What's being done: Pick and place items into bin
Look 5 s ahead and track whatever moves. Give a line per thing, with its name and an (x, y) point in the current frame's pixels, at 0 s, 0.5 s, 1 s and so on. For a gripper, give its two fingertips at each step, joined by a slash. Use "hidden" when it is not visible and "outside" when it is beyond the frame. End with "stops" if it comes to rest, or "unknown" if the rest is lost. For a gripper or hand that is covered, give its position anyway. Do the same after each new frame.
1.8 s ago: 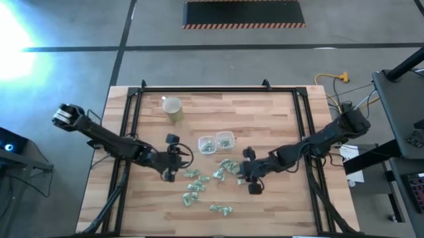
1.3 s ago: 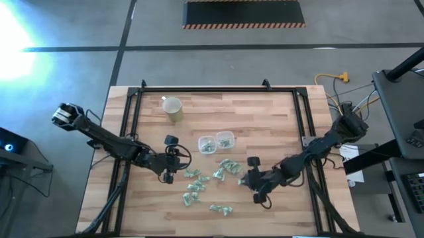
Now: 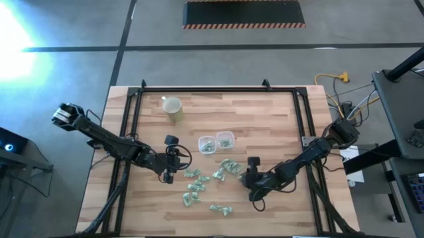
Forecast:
green wrapped candy: (242, 179) (242, 177) (241, 177) (237, 175) (225, 155) (225, 142) stops
robot's left gripper: (188, 157)/(188, 162) (188, 157)/(188, 162) (188, 157)/(188, 162) (188, 157)/(188, 162) (188, 157)/(188, 162) (188, 156)/(188, 162) (188, 156)/(188, 162) (184, 165)/(183, 171) (187, 167)/(185, 172) (194, 167)/(192, 172) (193, 169)/(192, 174)
robot's right gripper: (241, 179)/(241, 175) (243, 180)/(243, 175) (243, 178)/(243, 178) (235, 176)/(235, 176) (224, 146)/(224, 146) (227, 139)/(227, 139) (224, 142)/(225, 139) (224, 145)/(225, 140) (225, 152)/(225, 147) stops

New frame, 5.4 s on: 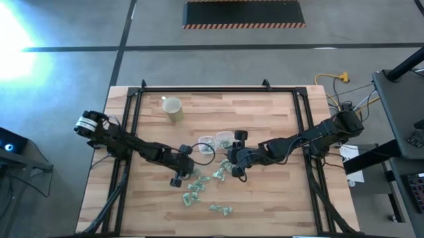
green wrapped candy: (195, 172) (196, 163) (200, 156) (203, 150) (206, 144) stops
robot's left gripper: (193, 171)/(193, 172) (196, 161)/(196, 162) (206, 149)/(206, 149) (206, 143)/(206, 144) (201, 144)/(201, 148) (189, 152)/(189, 156) (186, 153)/(185, 157) stops
robot's right gripper: (225, 152)/(225, 149) (225, 152)/(225, 149) (225, 152)/(225, 149) (226, 152)/(226, 149) (231, 165)/(231, 162) (235, 171)/(235, 168) (236, 176)/(236, 173) (235, 175)/(234, 172) (234, 173)/(234, 170) (235, 174)/(235, 171) (236, 173)/(236, 173)

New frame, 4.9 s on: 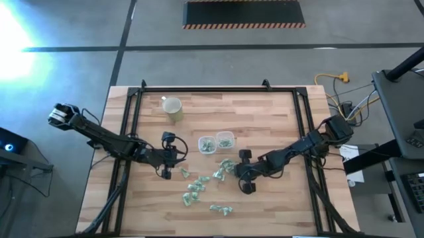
green wrapped candy: (231, 167) (233, 169) (238, 166) (229, 142) (225, 140) stops
robot's left gripper: (186, 154)/(185, 158) (186, 154)/(185, 158) (186, 154)/(185, 158) (186, 154)/(185, 158) (186, 154)/(185, 158) (186, 154)/(185, 158) (183, 161)/(182, 165) (181, 168)/(180, 171) (184, 165)/(183, 169) stops
robot's right gripper: (236, 173)/(236, 173) (239, 172)/(239, 172) (241, 166)/(241, 166) (227, 142)/(227, 142) (225, 140)/(225, 140) (225, 140)/(225, 139) (224, 142)/(226, 138) (225, 151)/(225, 147) stops

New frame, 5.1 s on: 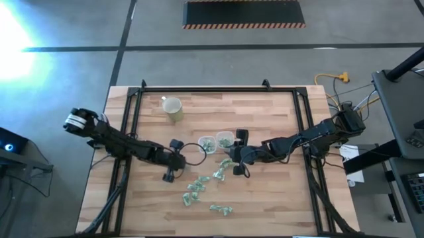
green wrapped candy: (186, 167) (197, 152) (203, 144) stops
robot's left gripper: (185, 164)/(185, 164) (198, 149)/(198, 150) (202, 142)/(202, 142) (204, 142)/(204, 142) (205, 142)/(205, 144) (202, 143)/(202, 148) (193, 149)/(193, 154) stops
robot's right gripper: (225, 151)/(225, 148) (225, 151)/(225, 148) (225, 151)/(225, 148) (226, 151)/(226, 148) (226, 151)/(226, 148) (234, 162)/(234, 160) (237, 171)/(237, 169) (238, 173)/(238, 167) (238, 174)/(237, 167) (237, 174)/(237, 169) (238, 171)/(238, 171)

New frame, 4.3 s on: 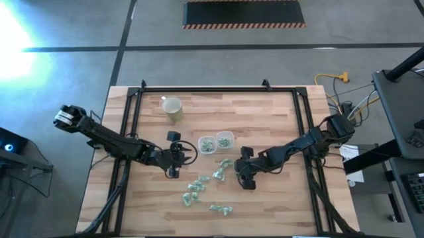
green wrapped candy: (238, 170) (237, 169) (235, 168) (229, 151) (225, 139) stops
robot's left gripper: (191, 150)/(191, 155) (191, 150)/(191, 155) (191, 150)/(191, 155) (191, 151)/(191, 156) (191, 151)/(191, 156) (191, 151)/(191, 156) (191, 164)/(189, 170) (192, 178)/(190, 183) (193, 185)/(191, 190) stops
robot's right gripper: (237, 174)/(237, 168) (238, 172)/(237, 170) (235, 171)/(235, 171) (223, 150)/(223, 150) (221, 138)/(221, 138) (222, 139)/(223, 137) (222, 144)/(223, 139) (224, 149)/(225, 145) stops

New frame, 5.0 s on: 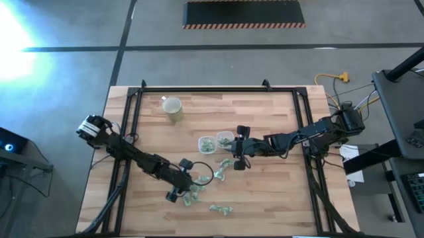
green wrapped candy: (193, 188) (195, 178) (197, 167) (201, 147) (205, 144) stops
robot's left gripper: (192, 185)/(190, 190) (191, 187)/(191, 187) (197, 165)/(197, 165) (202, 145)/(202, 145) (205, 142)/(205, 142) (205, 140)/(205, 141) (203, 142)/(203, 146) (196, 156)/(196, 160) (190, 155)/(190, 160) (186, 156)/(186, 160) (186, 156)/(186, 160)
robot's right gripper: (225, 149)/(225, 145) (225, 148)/(225, 145) (225, 148)/(225, 145) (225, 148)/(225, 145) (225, 148)/(225, 145) (225, 148)/(225, 145) (226, 153)/(226, 151) (230, 169)/(230, 167) (231, 169)/(231, 166) (230, 167)/(229, 163) (230, 168)/(229, 163)

